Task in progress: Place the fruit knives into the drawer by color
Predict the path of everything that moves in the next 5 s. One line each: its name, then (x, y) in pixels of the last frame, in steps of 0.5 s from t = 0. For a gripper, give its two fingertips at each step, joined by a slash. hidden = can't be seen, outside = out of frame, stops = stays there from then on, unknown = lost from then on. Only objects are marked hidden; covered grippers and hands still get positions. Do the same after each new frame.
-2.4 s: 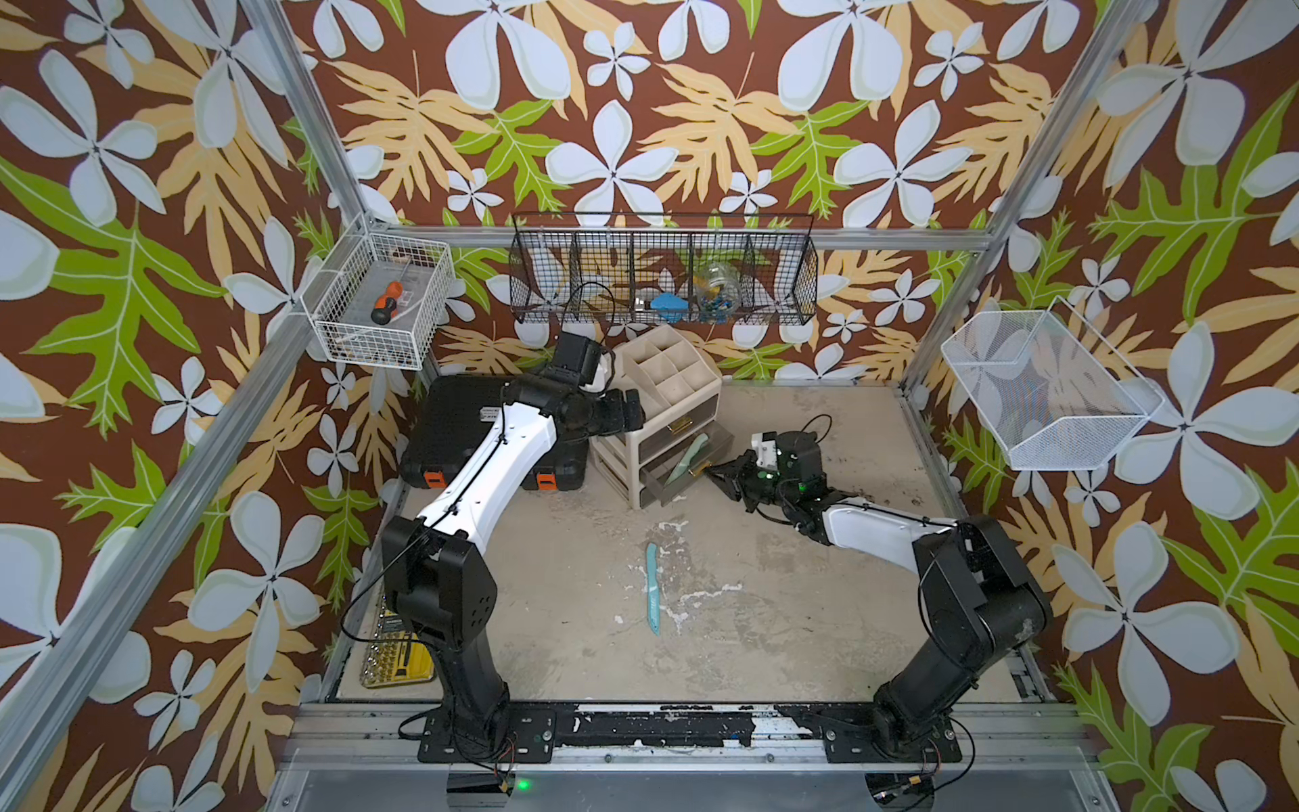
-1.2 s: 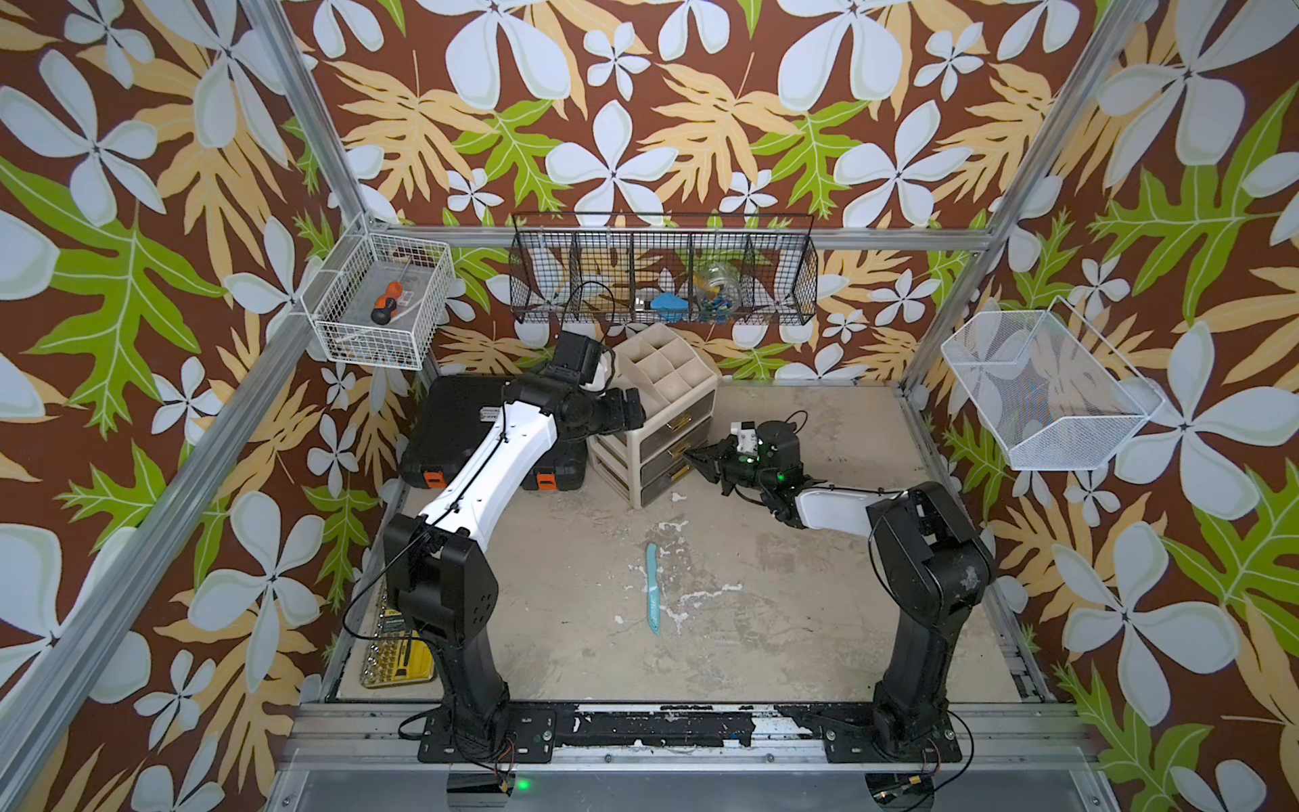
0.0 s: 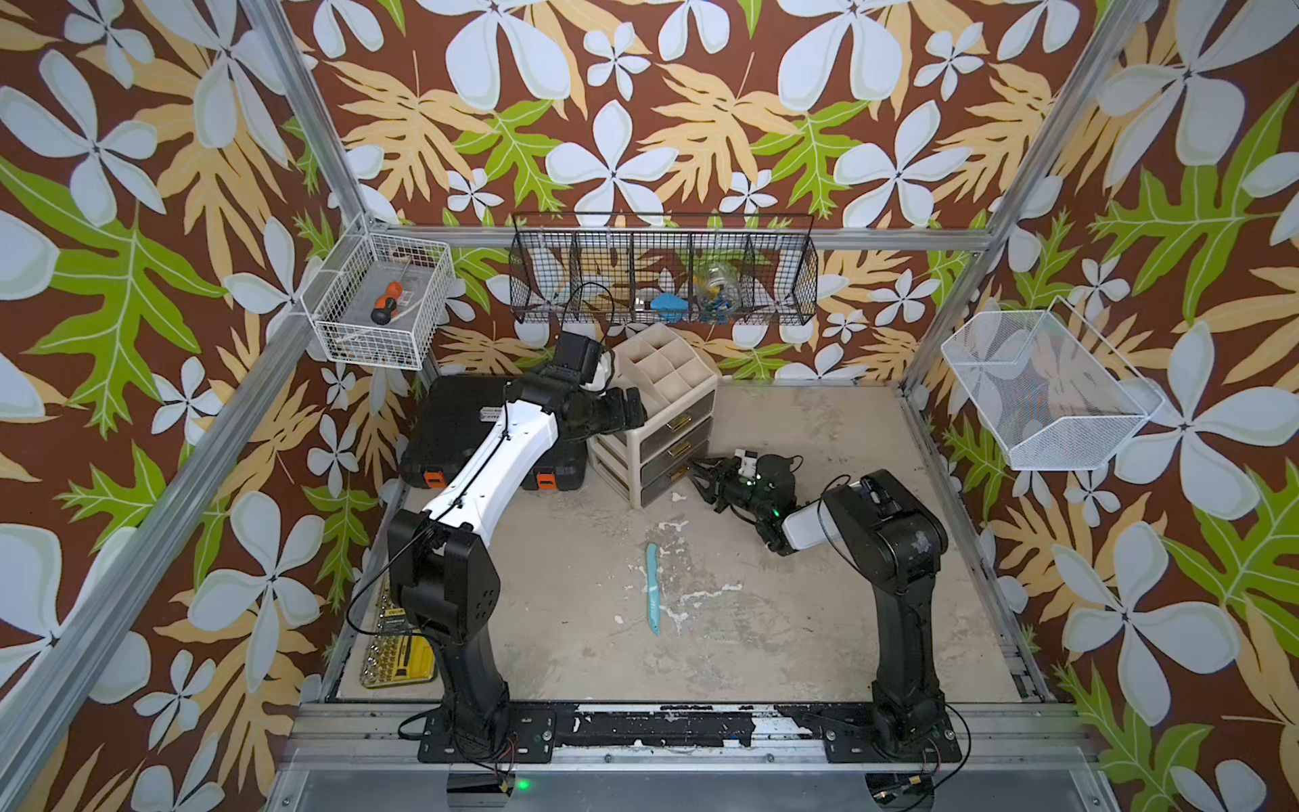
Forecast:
translucent drawer with gold handle: (662, 461) (662, 460) (662, 459) (662, 459) (667, 466) (673, 475) (678, 484) (687, 497) (693, 510) stops
robot's right gripper: (688, 460)/(687, 471) (683, 465)/(683, 475) (680, 463)/(679, 469) (680, 464)/(679, 468) (691, 477)/(690, 481) (690, 483)/(689, 488) (697, 496)/(697, 501) (706, 511)/(705, 516) (714, 529)/(713, 533) (717, 523)/(714, 539) (706, 527)/(706, 541)

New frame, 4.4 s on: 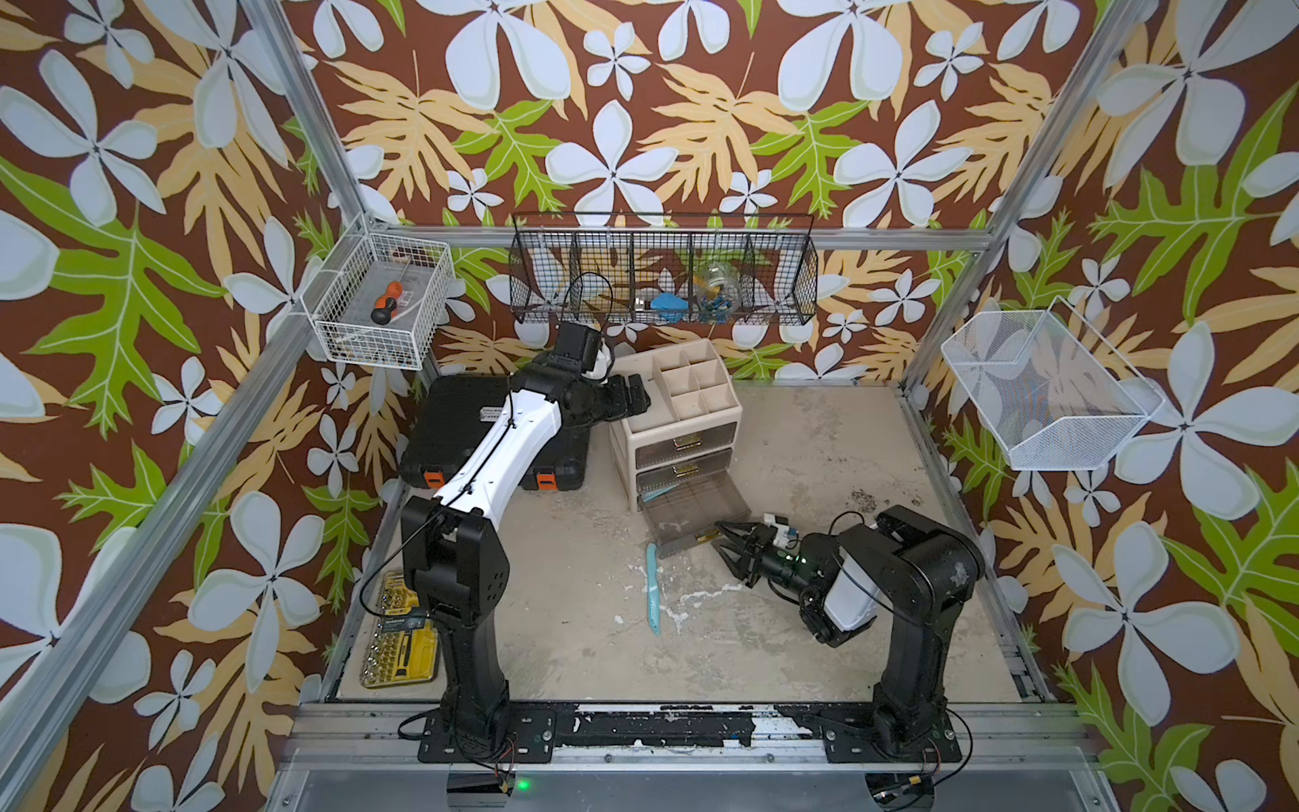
light blue fruit knife: (652, 585) (652, 585) (652, 585) (652, 585) (652, 585) (652, 585) (658, 590) (702, 613) (708, 597) (703, 570) (683, 613)
robot's left gripper: (605, 415)/(649, 402) (585, 422)/(633, 411) (557, 459)/(609, 450) (558, 465)/(611, 458) (566, 467)/(619, 461) (569, 468)/(621, 463) (571, 464)/(623, 458) (574, 460)/(626, 455) (578, 457)/(629, 451) (581, 452)/(632, 446) (582, 447)/(633, 440)
robot's right gripper: (716, 525)/(713, 542) (713, 525)/(711, 539) (664, 566)/(679, 570) (649, 585)/(668, 583) (641, 569)/(660, 566) (639, 570)/(657, 567) (644, 580)/(655, 577) (697, 609)/(704, 606) (713, 585)/(720, 583) (709, 541)/(716, 542) (693, 517)/(700, 522)

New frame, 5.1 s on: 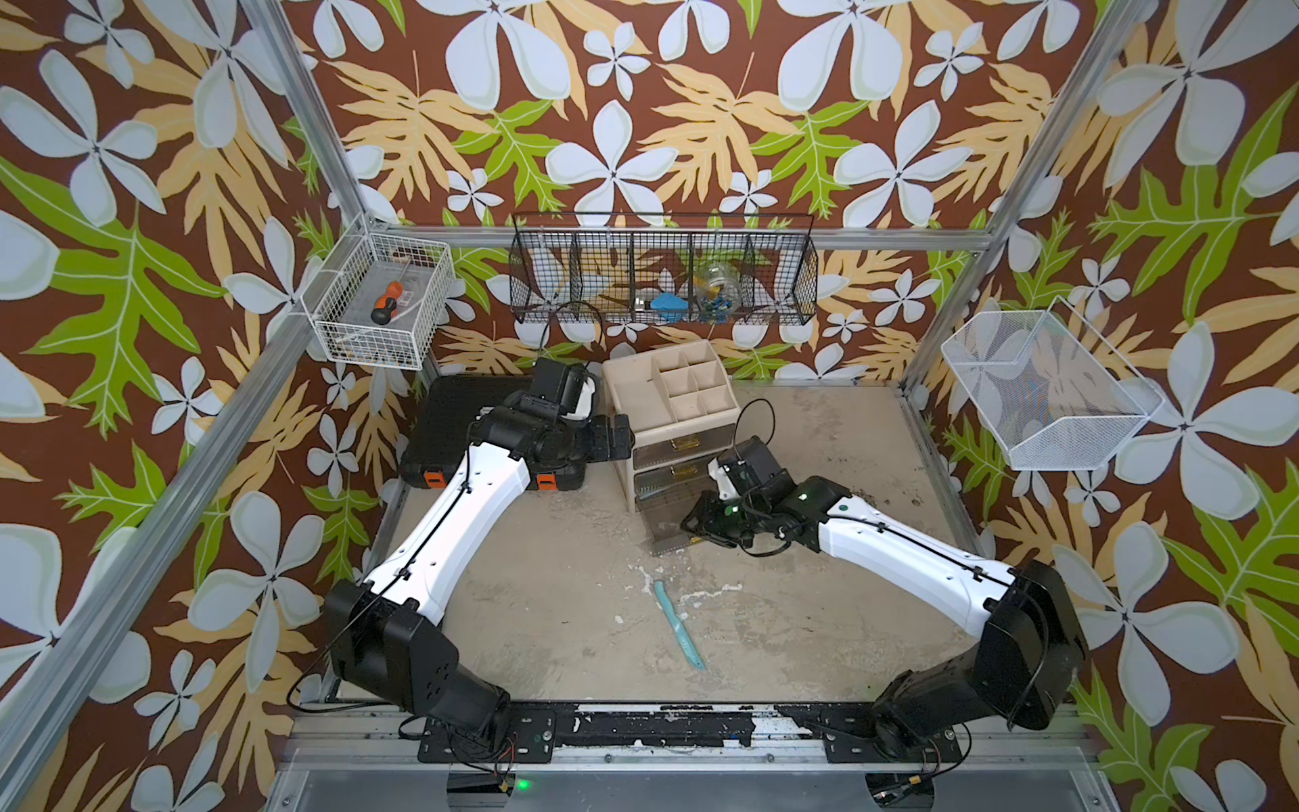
light blue fruit knife: (678, 625) (678, 625) (679, 625) (681, 623) (695, 613) (720, 605) (736, 597) (735, 569) (718, 535) (696, 516) (688, 514)
robot's left gripper: (582, 446)/(633, 440) (574, 454)/(626, 448) (560, 519)/(612, 517) (573, 549)/(623, 557) (578, 540)/(628, 548) (587, 520)/(637, 526) (596, 511)/(646, 517) (603, 501)/(652, 508) (613, 483)/(662, 488) (615, 471)/(665, 477) (620, 464)/(670, 469)
robot's right gripper: (681, 527)/(693, 531) (663, 615)/(682, 604) (676, 634)/(693, 620) (684, 627)/(688, 624) (686, 619)/(692, 614) (717, 604)/(724, 601) (734, 595)/(741, 595) (736, 574)/(743, 576) (713, 526)/(718, 531) (691, 512)/(693, 519) (695, 485)/(696, 505)

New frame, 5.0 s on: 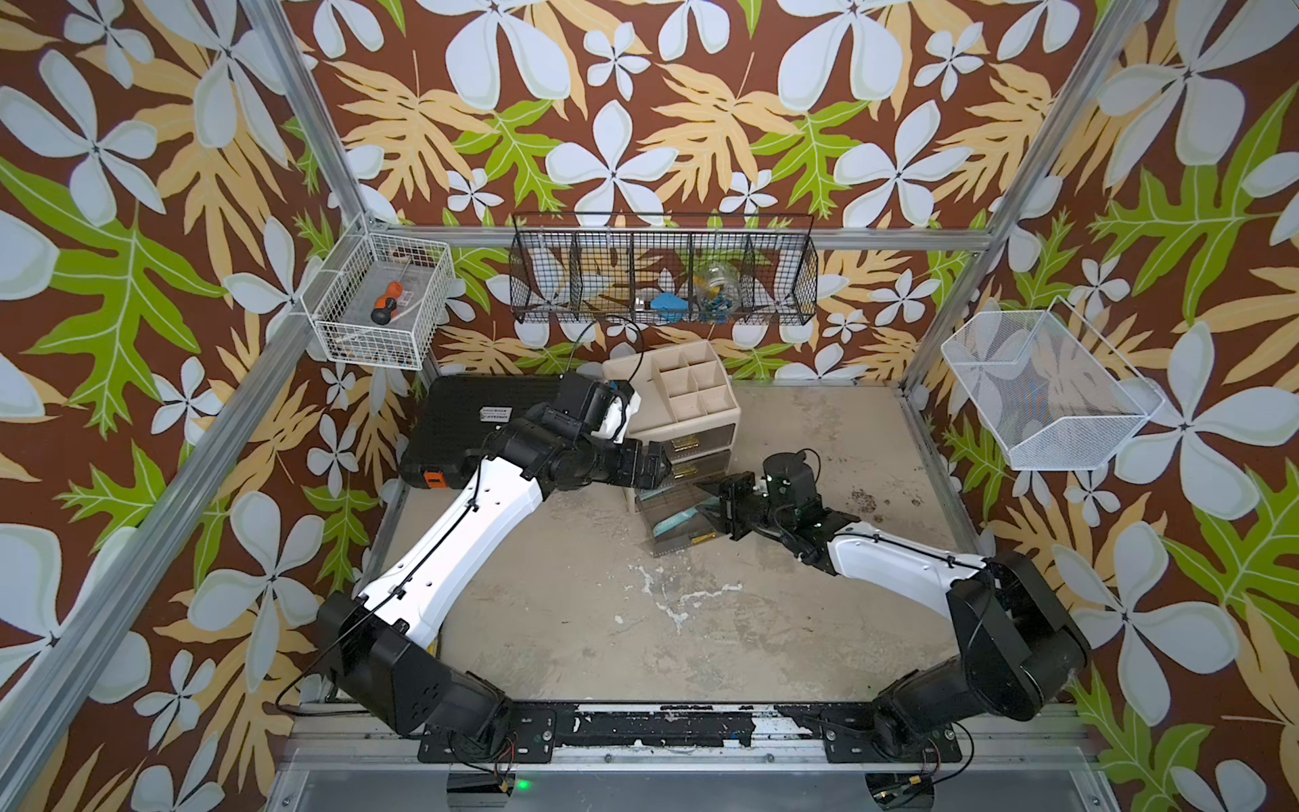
translucent drawer with gold handle: (690, 510) (690, 510) (690, 511) (687, 509) (683, 502) (678, 490) (677, 486) (673, 478) (668, 467) stops
light blue fruit knife: (688, 514) (689, 514) (690, 514) (687, 512) (683, 506) (680, 493) (679, 489) (678, 489) hidden hidden hidden
robot's left gripper: (620, 464)/(670, 469) (594, 419)/(646, 417) (600, 422)/(642, 416) (606, 428)/(642, 423) (610, 424)/(646, 419) (614, 420)/(649, 413) (611, 417)/(646, 409) (610, 418)/(644, 409) (610, 419)/(644, 409) (581, 417)/(630, 407) (509, 484)/(562, 479)
robot's right gripper: (695, 485)/(696, 505) (734, 541)/(734, 541) (744, 565)/(744, 565) (721, 541)/(721, 542) (703, 526)/(703, 527) (694, 500)/(694, 500) (704, 511)/(704, 511) (689, 495)/(689, 496) (680, 478)/(680, 478) (734, 446)/(732, 480) (794, 467)/(838, 473)

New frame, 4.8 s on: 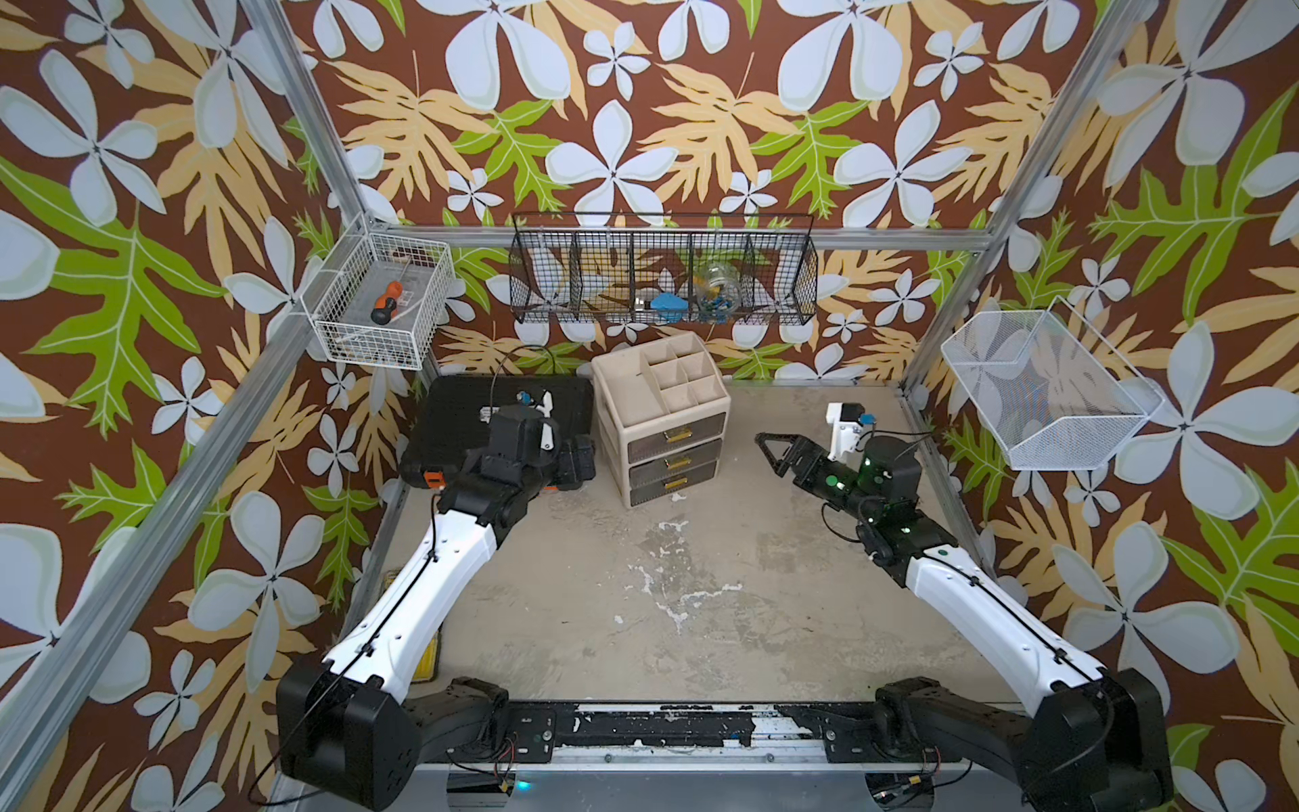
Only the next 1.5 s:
robot's left gripper: (539, 451)/(591, 445) (476, 507)/(530, 495) (473, 516)/(524, 502) (477, 504)/(529, 493)
robot's right gripper: (760, 437)/(784, 452) (833, 508)/(885, 516) (836, 494)/(889, 502) (837, 493)/(889, 501)

